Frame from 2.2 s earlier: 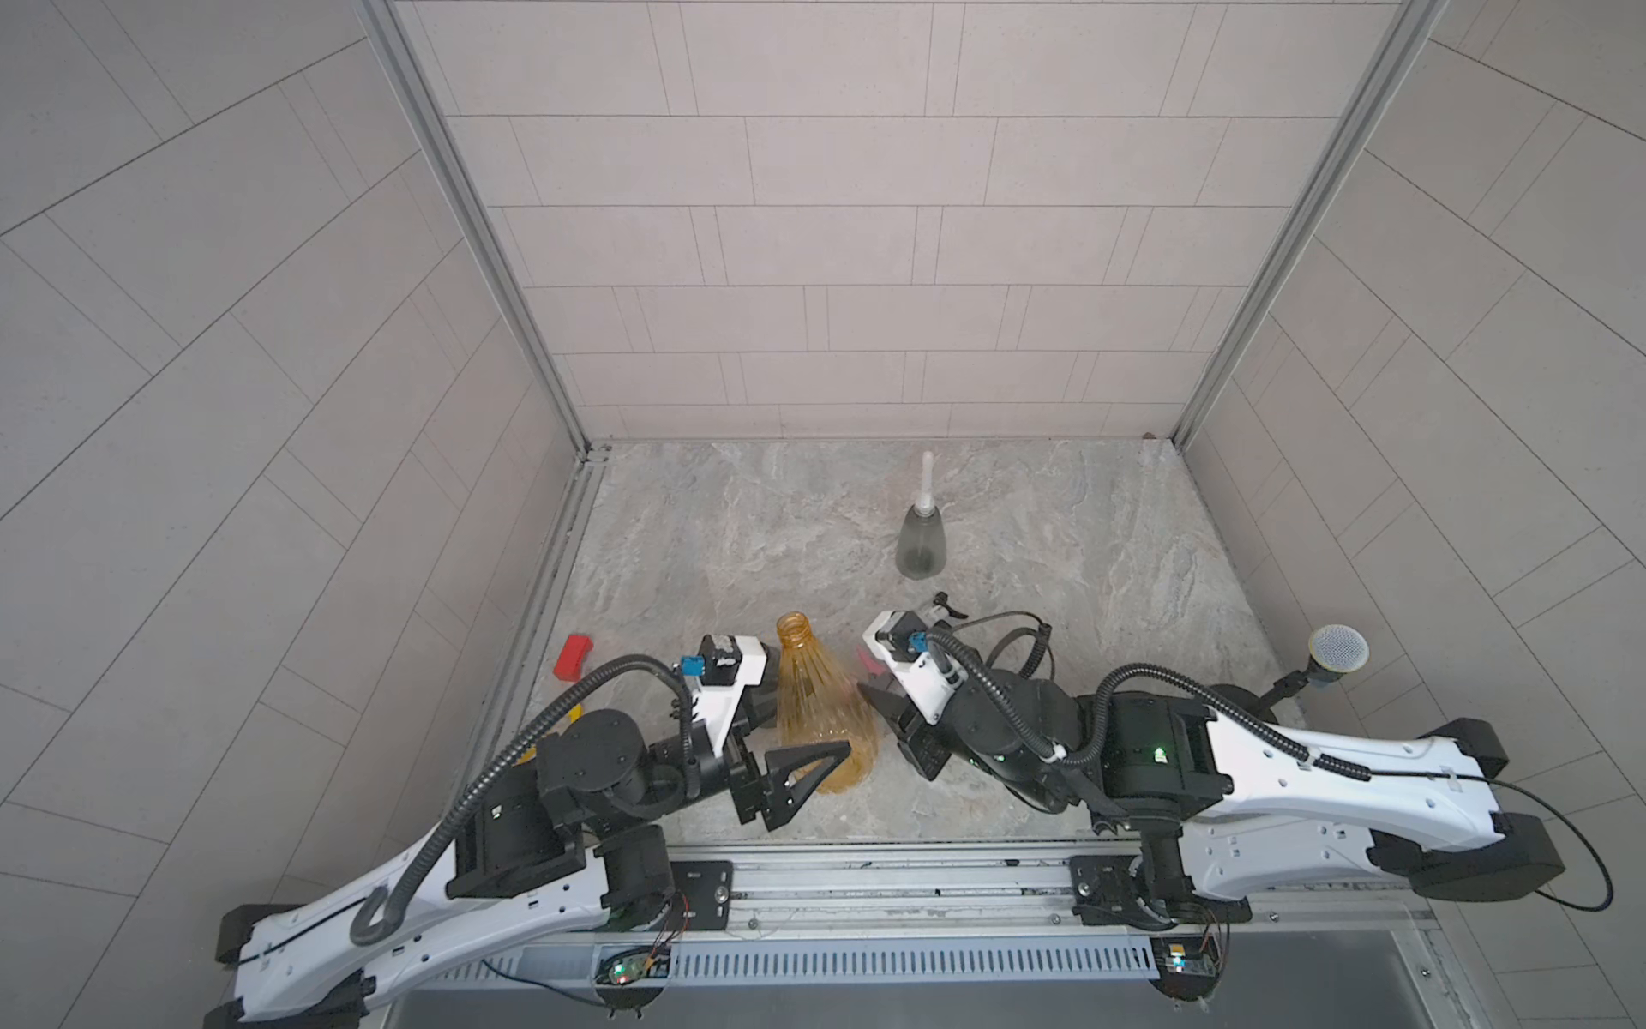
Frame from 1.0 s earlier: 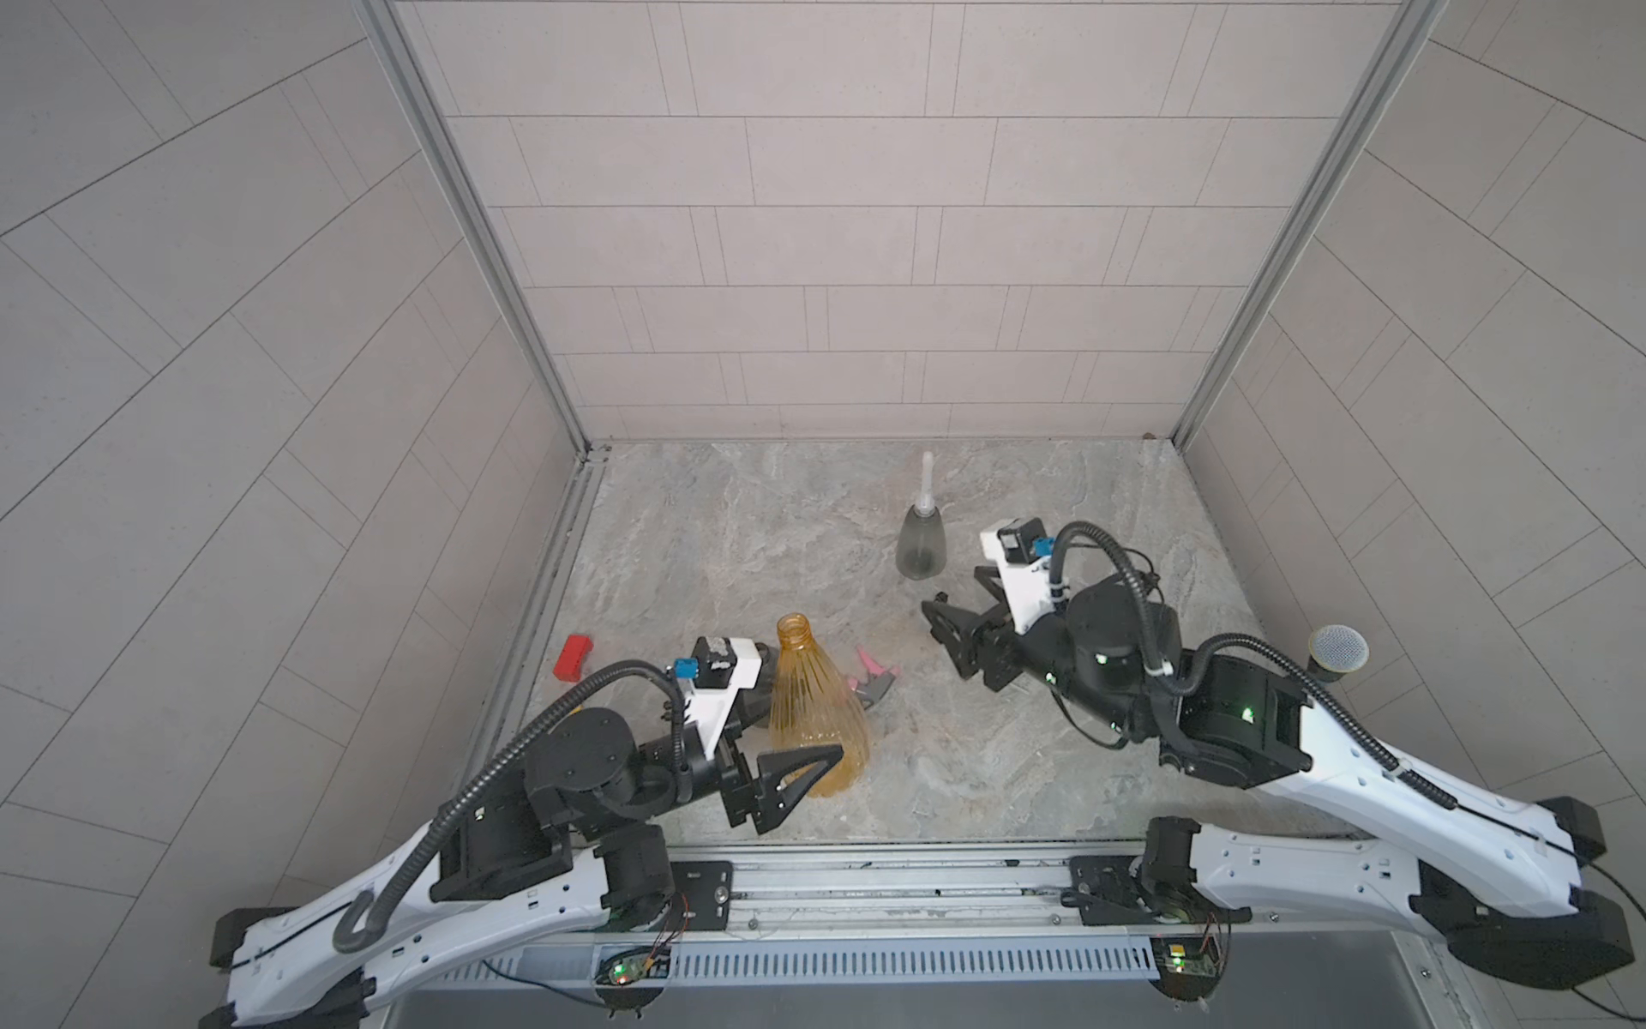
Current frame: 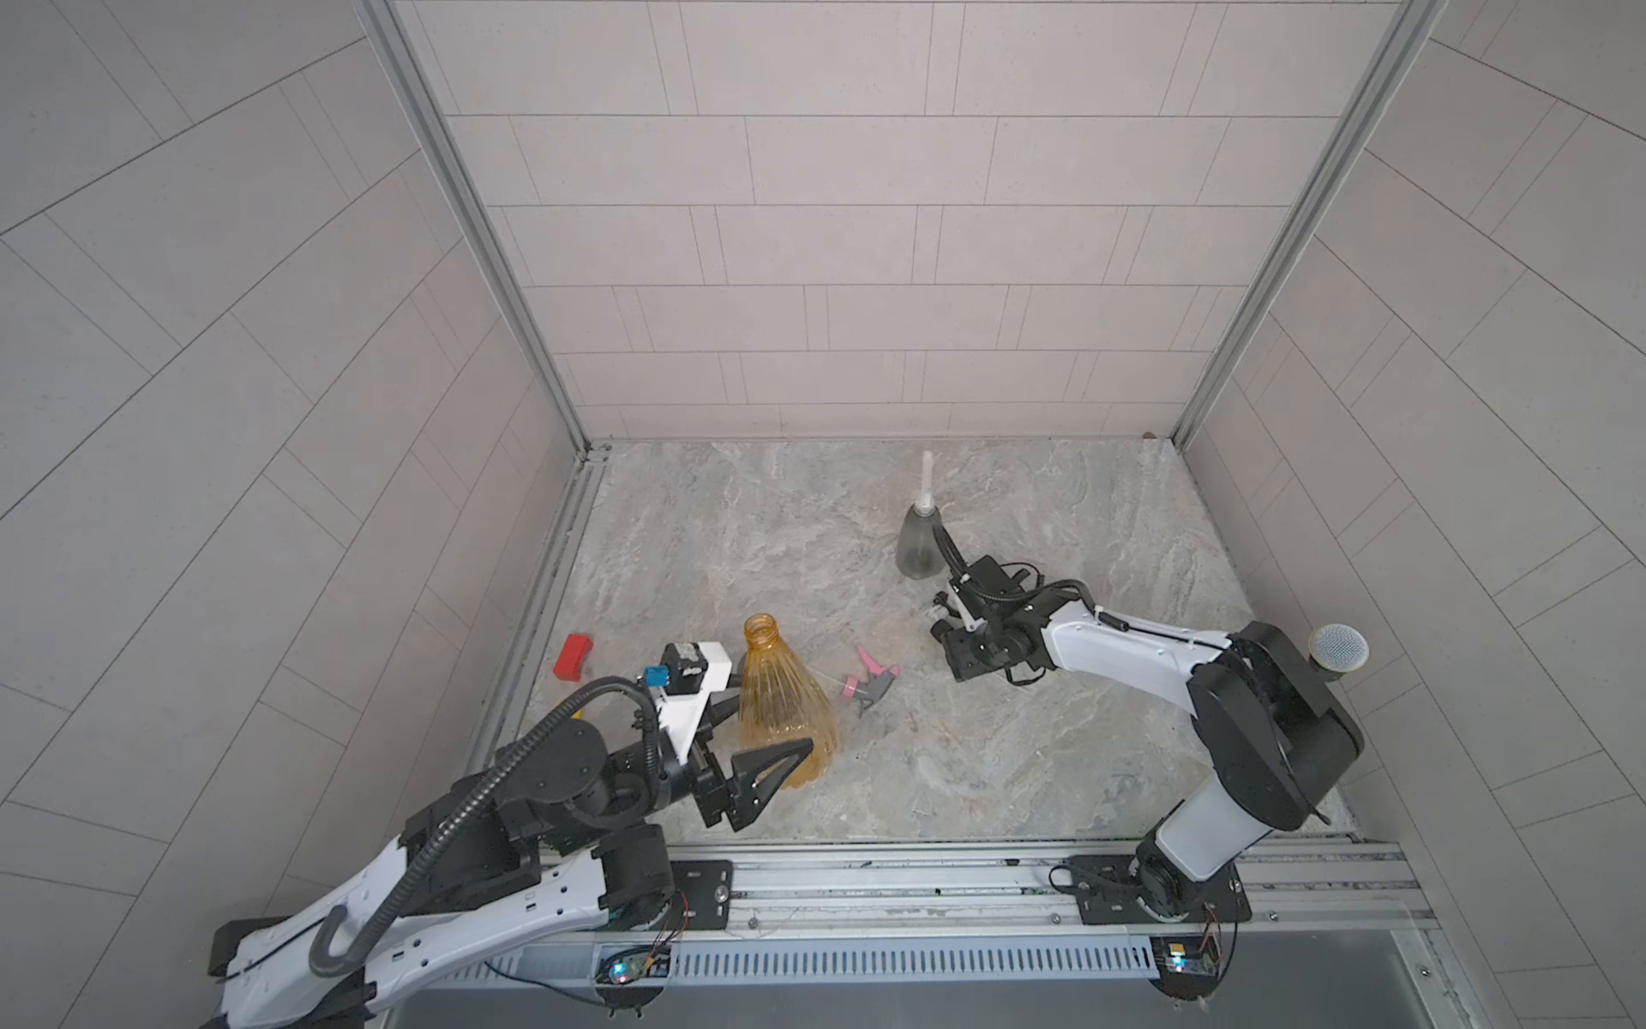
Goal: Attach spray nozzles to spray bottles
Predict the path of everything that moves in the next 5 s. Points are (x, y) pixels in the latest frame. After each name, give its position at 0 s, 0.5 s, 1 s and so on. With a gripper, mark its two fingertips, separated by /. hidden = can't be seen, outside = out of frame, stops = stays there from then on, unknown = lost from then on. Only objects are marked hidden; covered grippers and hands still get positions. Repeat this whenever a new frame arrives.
amber spray bottle: (784, 705) (782, 707) (782, 710) (782, 710) (782, 710) (782, 710) (790, 710) (830, 711) (869, 713) (877, 737) (874, 743)
white and black spray nozzle: (941, 623) (941, 623) (941, 623) (941, 623) (941, 623) hidden hidden hidden (1000, 504) (923, 481) (859, 494)
left gripper: (813, 743)/(782, 684) (810, 746)/(779, 687) (810, 746)/(779, 687) (809, 747)/(779, 688) (808, 749)/(779, 689) (810, 749)/(779, 689) (818, 749)/(787, 690) (858, 753)/(828, 691) (898, 756)/(869, 692) (899, 785)/(877, 708) (895, 790)/(874, 710)
right gripper: (952, 666)/(944, 638) (949, 692)/(944, 664) (900, 721)/(898, 689) (886, 709)/(886, 677) (912, 682)/(912, 654) (925, 650)/(925, 624) (926, 636)/(930, 611) (952, 585)/(961, 564) (977, 535)/(993, 517) (903, 529)/(921, 499) (841, 551)/(859, 514)

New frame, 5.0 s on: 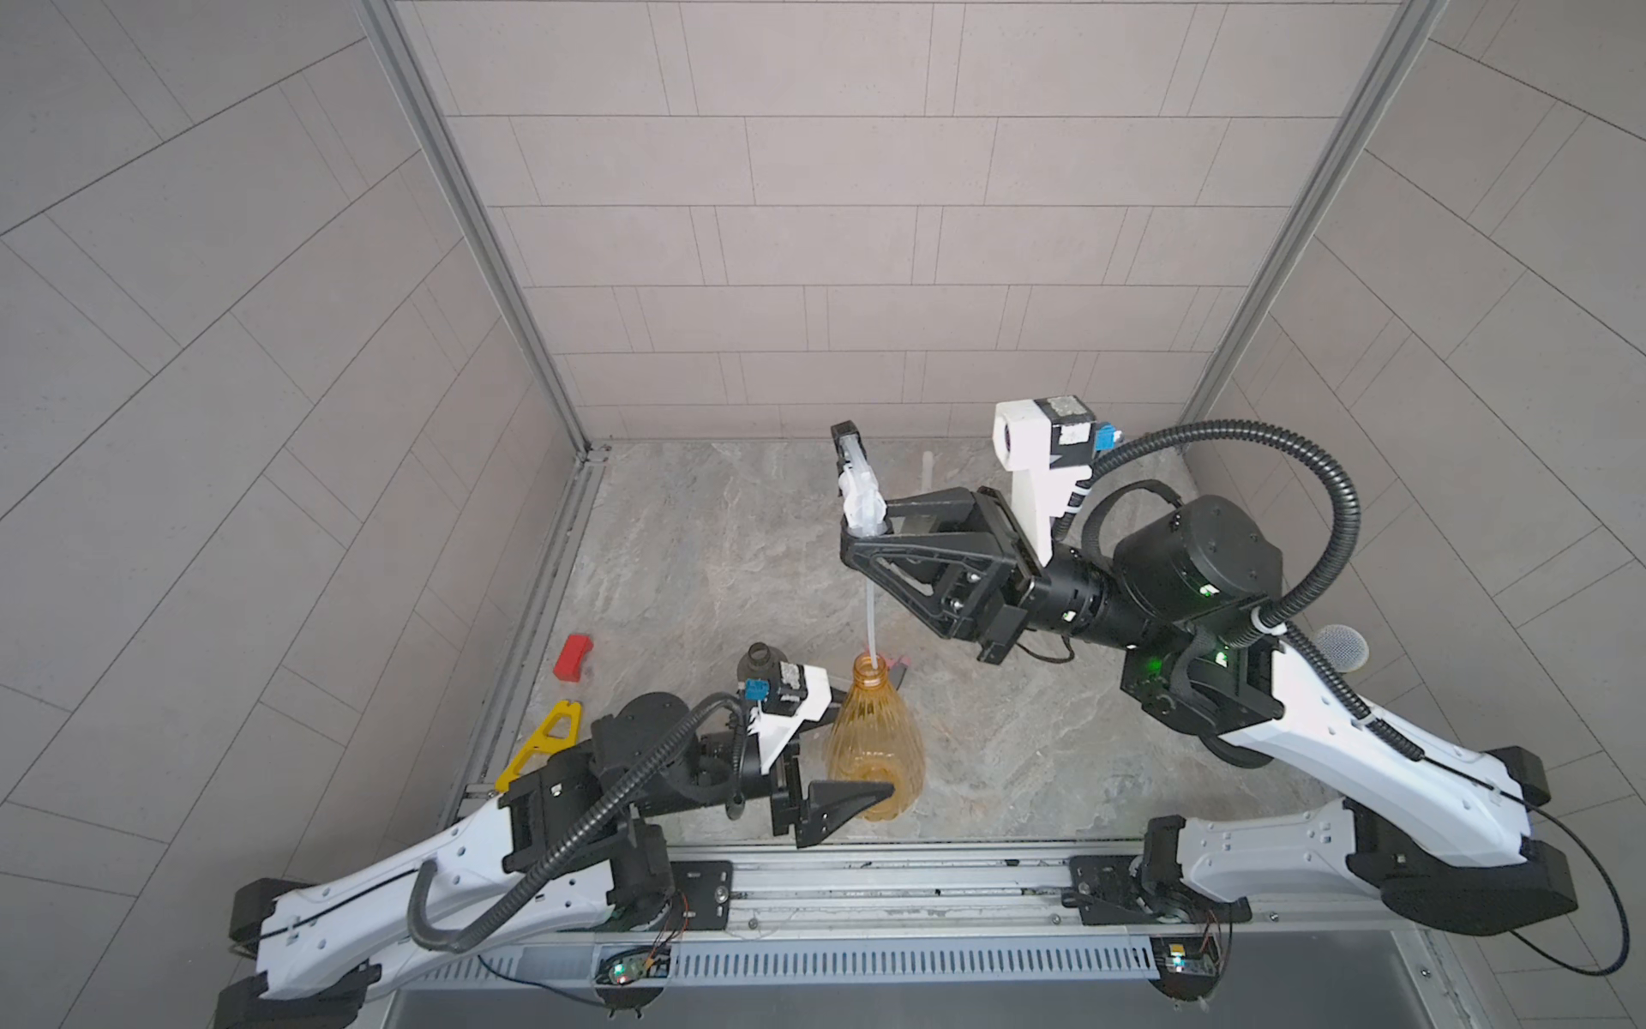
amber spray bottle: (874, 743) (869, 746) (849, 738) (842, 732) (838, 725) (832, 713) (824, 693) (815, 674) (820, 681) (824, 688) (828, 695)
white and black spray nozzle: (859, 494) (831, 514) (818, 594) (821, 606) (824, 613) (823, 609) (817, 589) (810, 569) (814, 574) (819, 579) (823, 584)
left gripper: (895, 790)/(874, 710) (890, 792)/(869, 710) (867, 790)/(841, 700) (864, 783)/(838, 693) (861, 776)/(835, 686) (857, 761)/(829, 677) (853, 734)/(820, 667) (849, 707)/(810, 656) stops
right gripper: (841, 551)/(859, 514) (815, 566)/(836, 530) (808, 638)/(831, 599) (827, 648)/(848, 592) (849, 656)/(866, 582) (848, 647)/(865, 572) (815, 613)/(836, 560) (782, 579)/(808, 548) (793, 583)/(816, 552) (804, 587)/(825, 557) (815, 592)/(833, 561)

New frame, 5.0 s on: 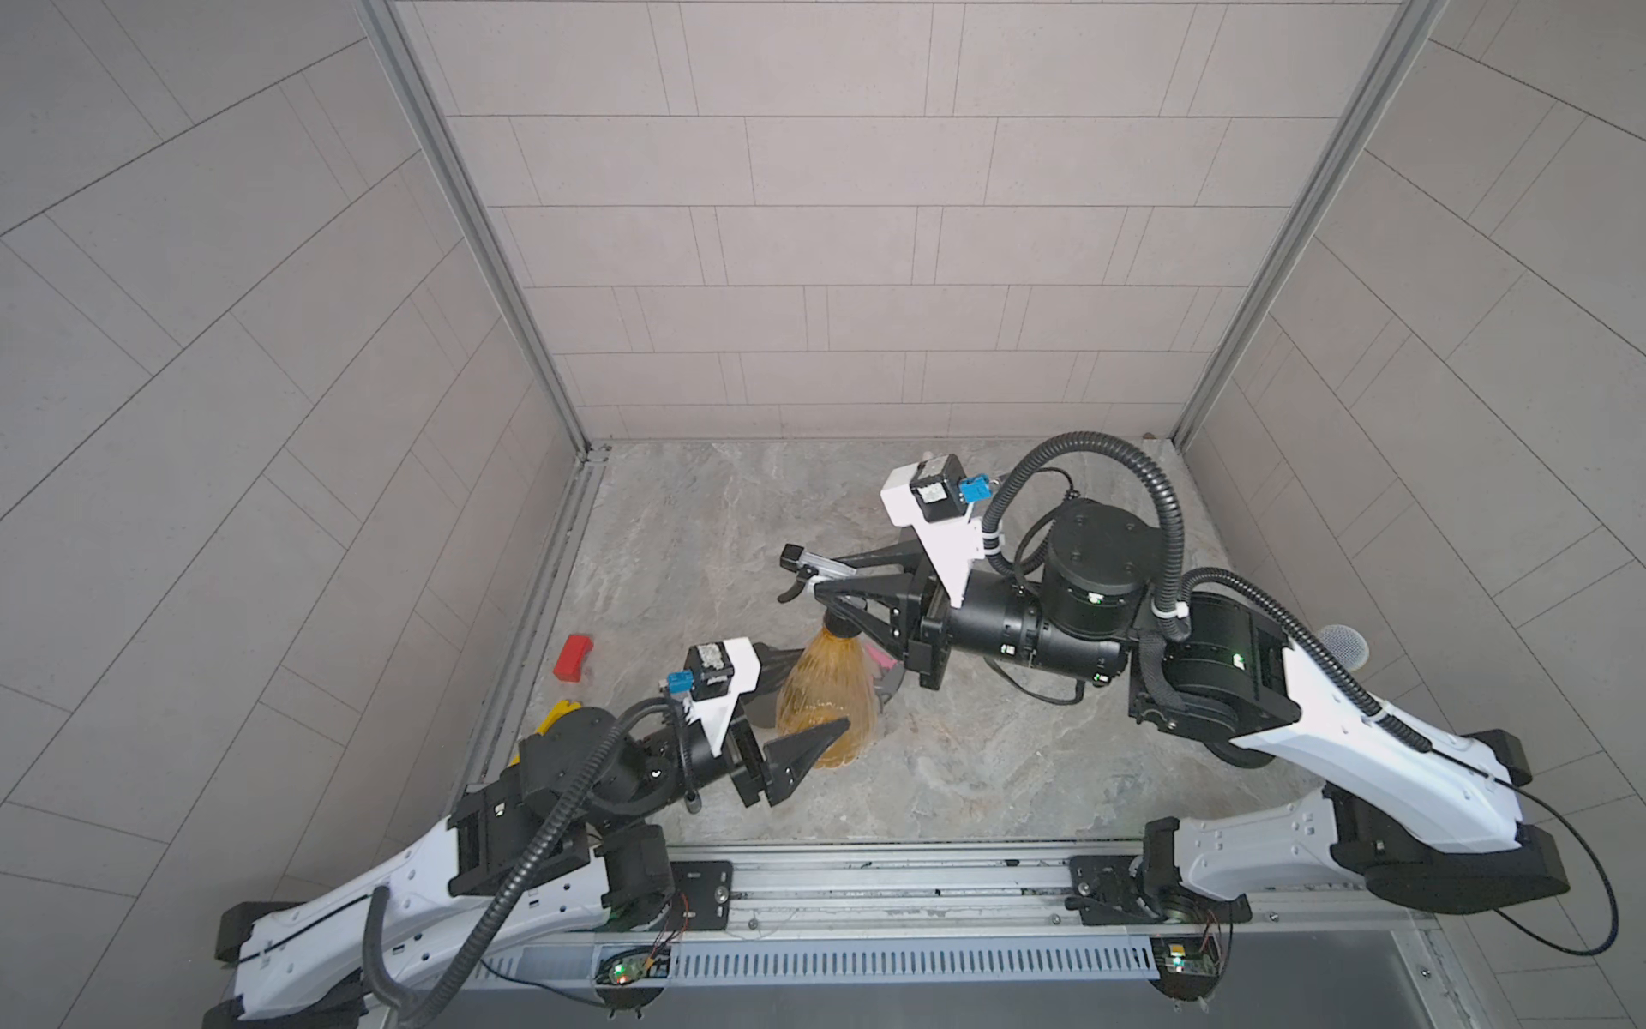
white and black spray nozzle: (823, 584) (815, 590) (807, 596) (793, 606) (762, 615) (759, 624) (762, 632) (765, 637) (770, 633) stops
right gripper: (815, 592)/(833, 561) (807, 596)/(825, 567) (799, 601)/(817, 572) (796, 614)/(816, 577) (793, 630)/(818, 572) (784, 634)/(811, 574) (774, 635)/(802, 578) (768, 634)/(795, 582) (774, 624)/(795, 584) (780, 615)/(795, 587) (784, 605)/(795, 587)

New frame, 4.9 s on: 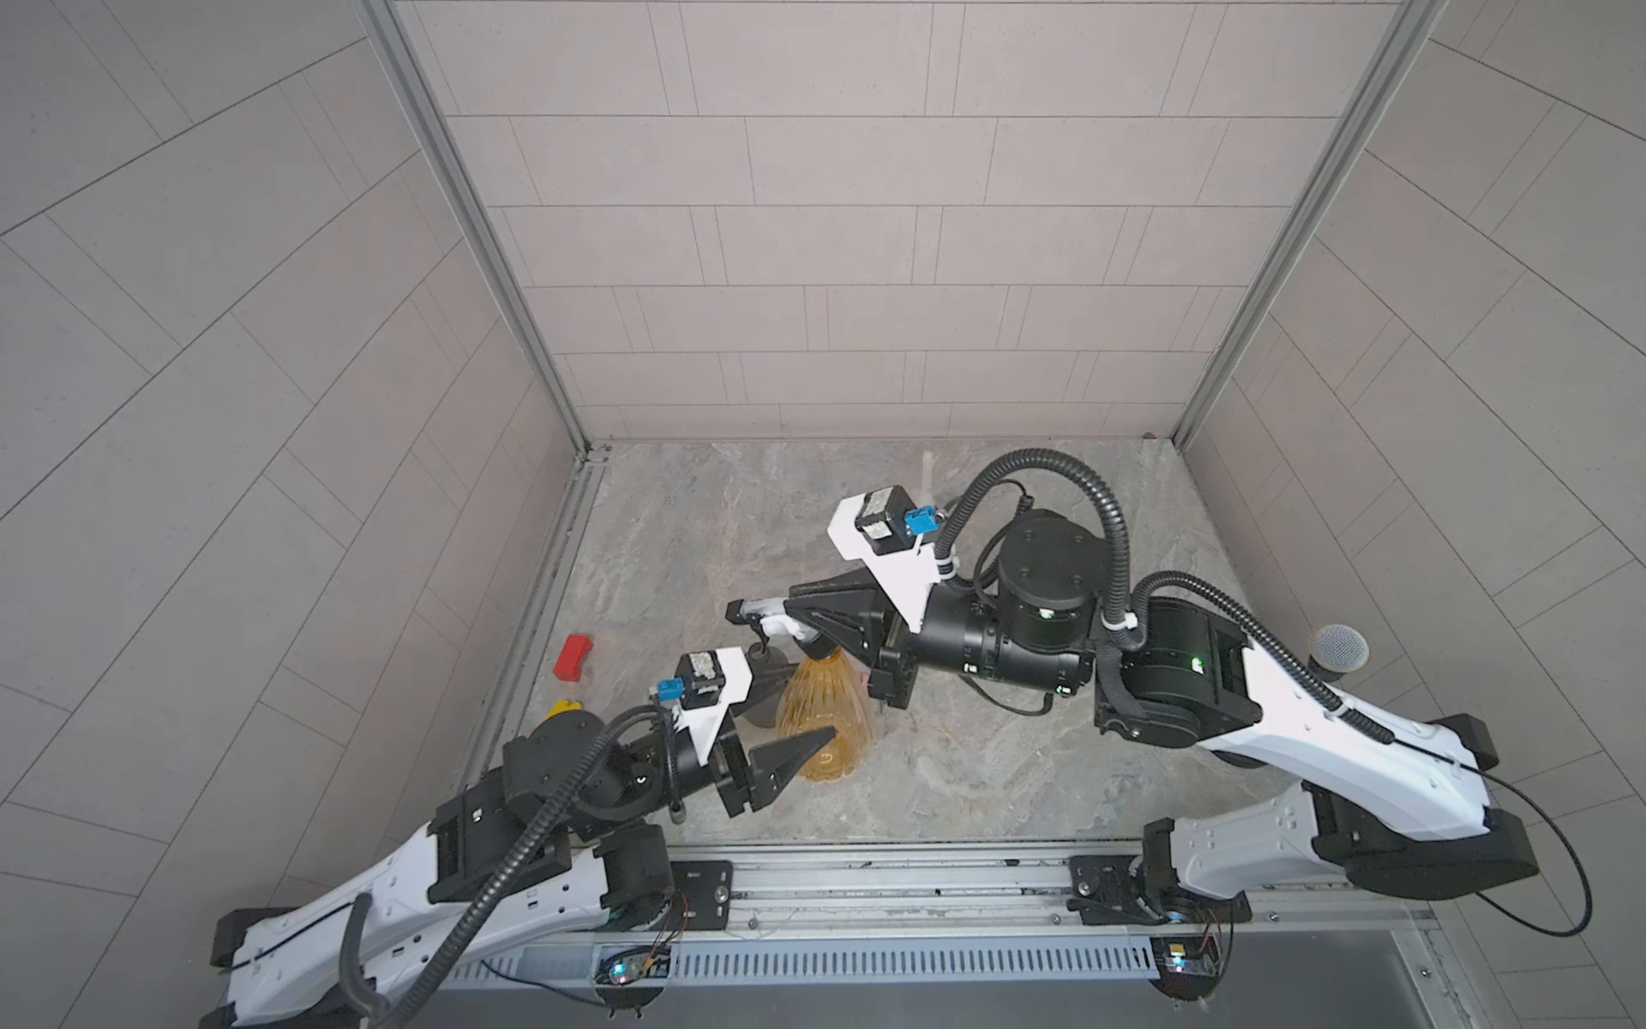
amber spray bottle: (823, 715) (826, 712) (826, 710) (844, 772) (934, 777) (1039, 765) (1078, 711) hidden hidden (1009, 573) (972, 582)
white and black spray nozzle: (779, 625) (781, 616) (787, 610) (828, 623) (905, 615) (989, 633) (964, 657) (958, 658) (978, 644) (959, 687) (959, 687)
left gripper: (836, 731)/(805, 666) (833, 724)/(801, 664) (828, 718)/(797, 664) (792, 679)/(769, 648) (766, 674)/(730, 641) (775, 682)/(734, 644) (781, 684)/(740, 647) (788, 688)/(750, 652) (792, 695)/(766, 659) stops
right gripper: (784, 607)/(795, 589) (789, 598)/(799, 580) (797, 592)/(808, 574) (836, 605)/(846, 589) (913, 602)/(923, 589) (994, 633)/(1000, 615) (965, 650)/(975, 632) (953, 649)/(964, 632) (966, 645)/(969, 621) (952, 658)/(950, 632) (967, 643)/(966, 618)

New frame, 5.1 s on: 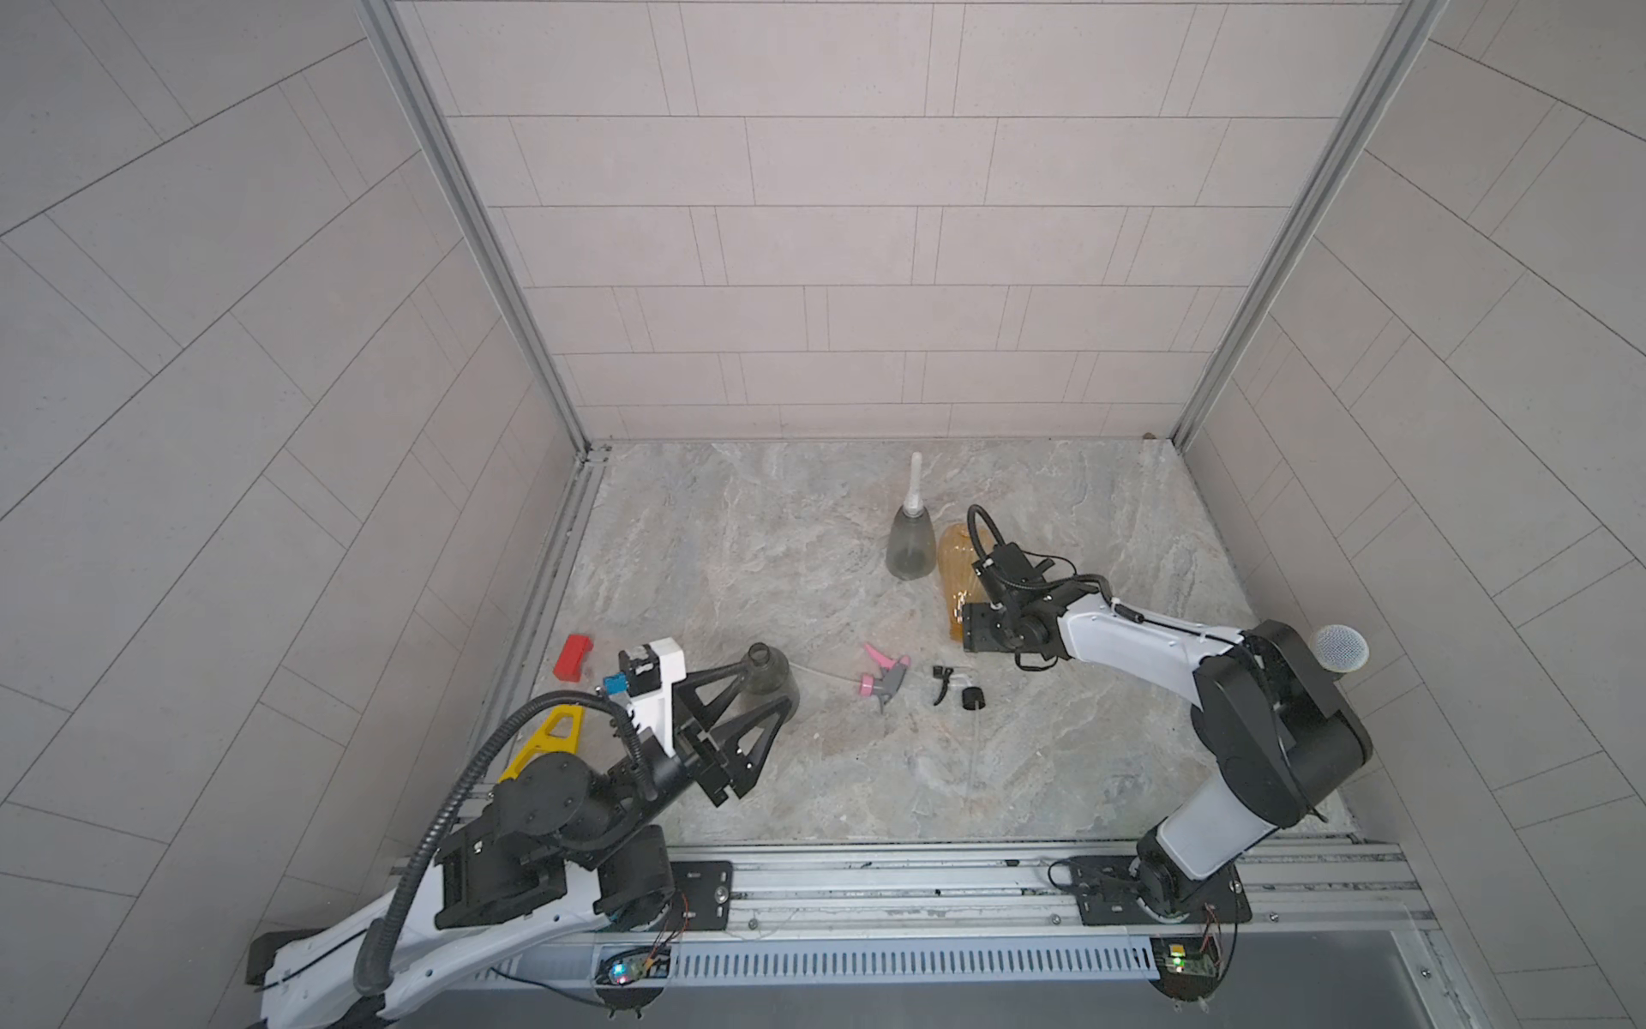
amber spray bottle: (964, 584) (961, 588) (961, 584) (960, 580) (971, 610) (993, 653) (1026, 664) (1088, 670) (1092, 677) (1070, 677) (1056, 685)
right gripper: (970, 641)/(970, 615) (951, 637)/(955, 611) (961, 594)/(966, 570) (967, 552)/(977, 534) (970, 577)/(984, 563) (978, 624)/(995, 612) (987, 627)/(1012, 622) (1009, 625)/(1044, 630) (1027, 629)/(1064, 629) (1040, 628)/(1074, 623) (1051, 634)/(1084, 629)

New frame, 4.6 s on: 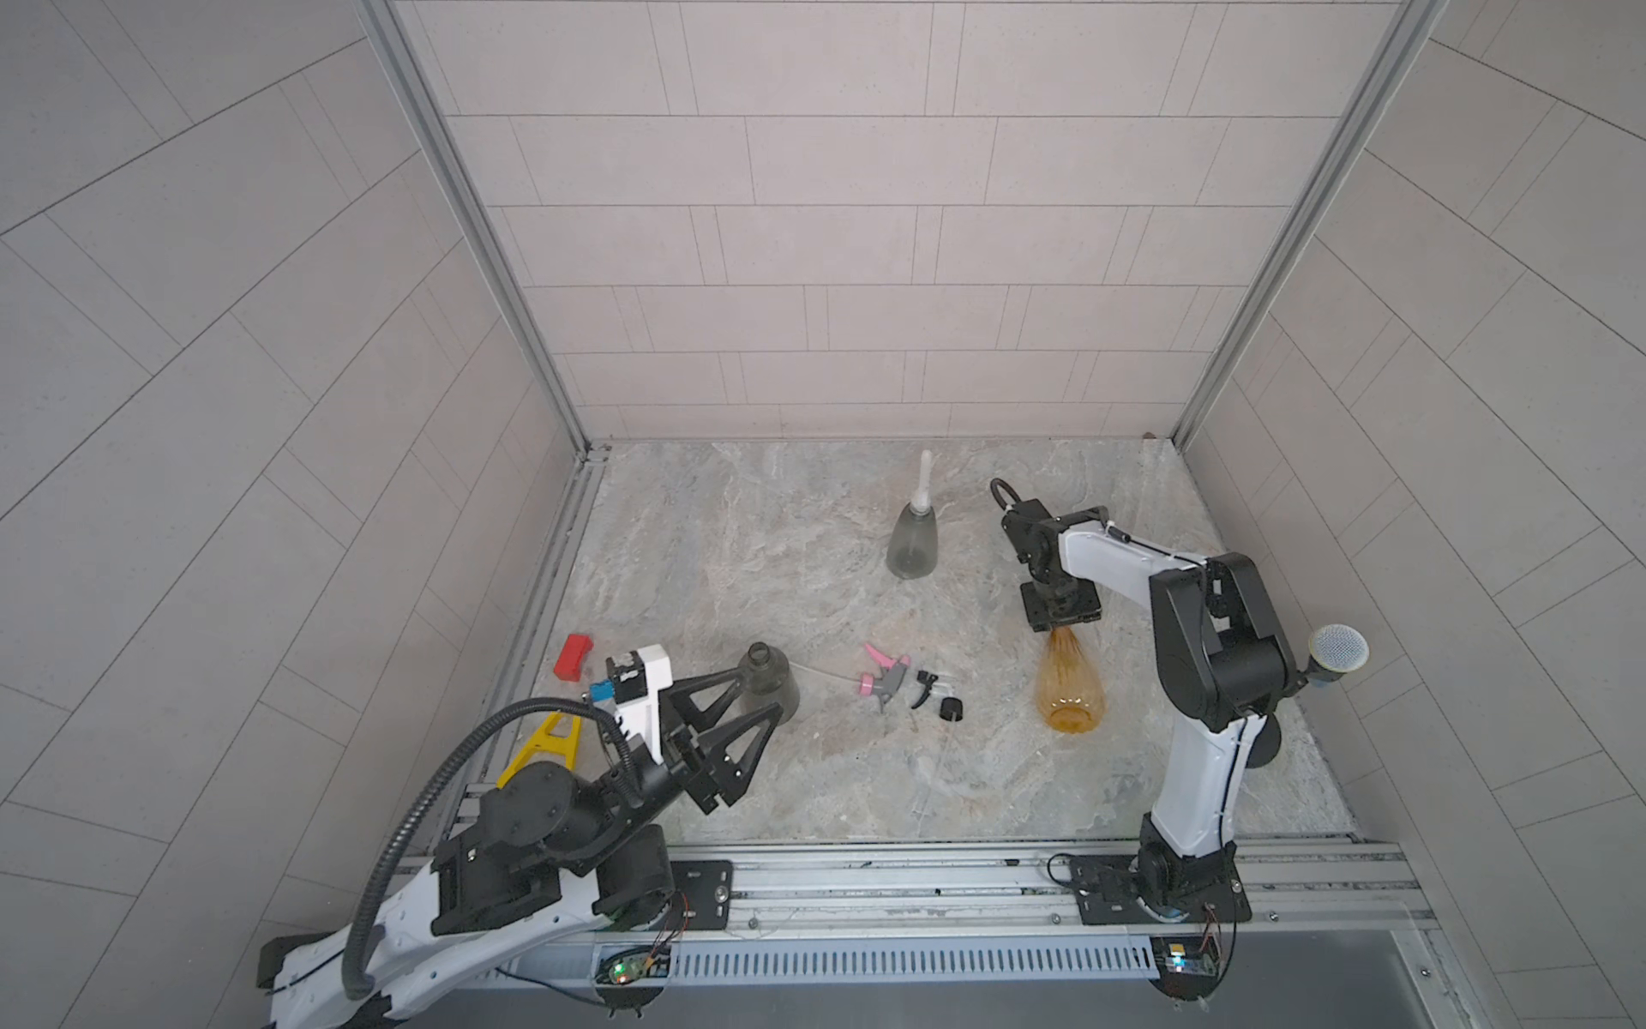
amber spray bottle: (1067, 677) (1054, 687) (1060, 701) (1059, 715) (1053, 713) (1059, 702) (1057, 692) (958, 709) (910, 710) (874, 689) (856, 687)
left gripper: (779, 707)/(748, 671) (779, 707)/(748, 671) (783, 707)/(754, 671) (787, 707)/(759, 671) (790, 706)/(761, 670) (804, 703)/(767, 667) (837, 705)/(787, 664) (901, 746)/(867, 685) (898, 726)/(866, 672) stops
right gripper: (1042, 628)/(1075, 623) (1052, 635)/(1085, 630) (1063, 657)/(1096, 657) (1063, 669)/(1093, 677) (1059, 657)/(1084, 667) (1061, 639)/(1079, 641) (1052, 621)/(1060, 602) (919, 627)/(932, 604) (862, 626)/(876, 601) (828, 599)/(844, 576) (802, 589)/(820, 566)

